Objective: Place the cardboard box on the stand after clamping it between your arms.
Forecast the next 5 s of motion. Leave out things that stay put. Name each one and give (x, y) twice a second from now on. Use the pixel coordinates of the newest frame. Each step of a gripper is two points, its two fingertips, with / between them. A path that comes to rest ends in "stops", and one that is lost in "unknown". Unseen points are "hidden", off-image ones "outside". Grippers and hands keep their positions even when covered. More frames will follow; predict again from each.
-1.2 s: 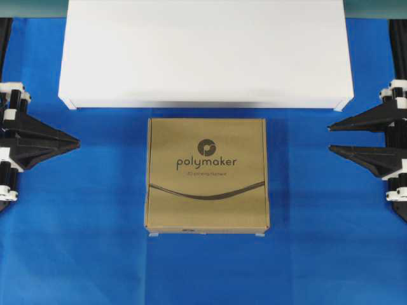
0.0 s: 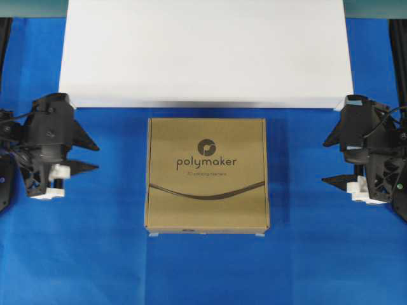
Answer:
brown cardboard box: (207, 175) (207, 175) (207, 175) (207, 175) (207, 173) (209, 161) (210, 150) (210, 126) (210, 89) (211, 59) (212, 36)
left gripper: (99, 149)/(99, 167) (115, 147)/(114, 173) (130, 145)/(130, 180) (144, 144)/(143, 183) (148, 140)/(147, 180) (145, 125)/(143, 168) (142, 110)/(139, 156) (142, 84)/(138, 129) (145, 43)/(143, 88) (149, 17)/(147, 52) (154, 0)/(151, 23)
right gripper: (323, 145)/(321, 180) (302, 143)/(301, 180) (281, 142)/(280, 180) (269, 141)/(269, 181) (267, 139)/(268, 179) (273, 125)/(275, 168) (280, 111)/(282, 157) (280, 85)/(282, 131) (278, 46)/(280, 91) (277, 19)/(278, 58) (277, 0)/(277, 33)

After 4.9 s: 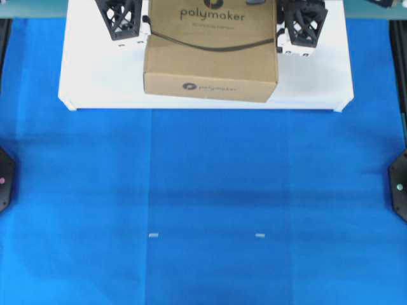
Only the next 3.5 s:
left gripper: (153, 0)/(150, 25) (155, 0)/(153, 21) (156, 0)/(153, 23) (156, 0)/(154, 24) (156, 0)/(154, 26) (147, 0)/(145, 27) (134, 1)/(134, 30) (116, 3)/(120, 41)
right gripper: (277, 0)/(277, 34) (276, 0)/(276, 32) (275, 0)/(274, 31) (273, 0)/(273, 30) (272, 0)/(272, 28) (275, 7)/(274, 38) (281, 15)/(279, 48) (294, 18)/(291, 51)

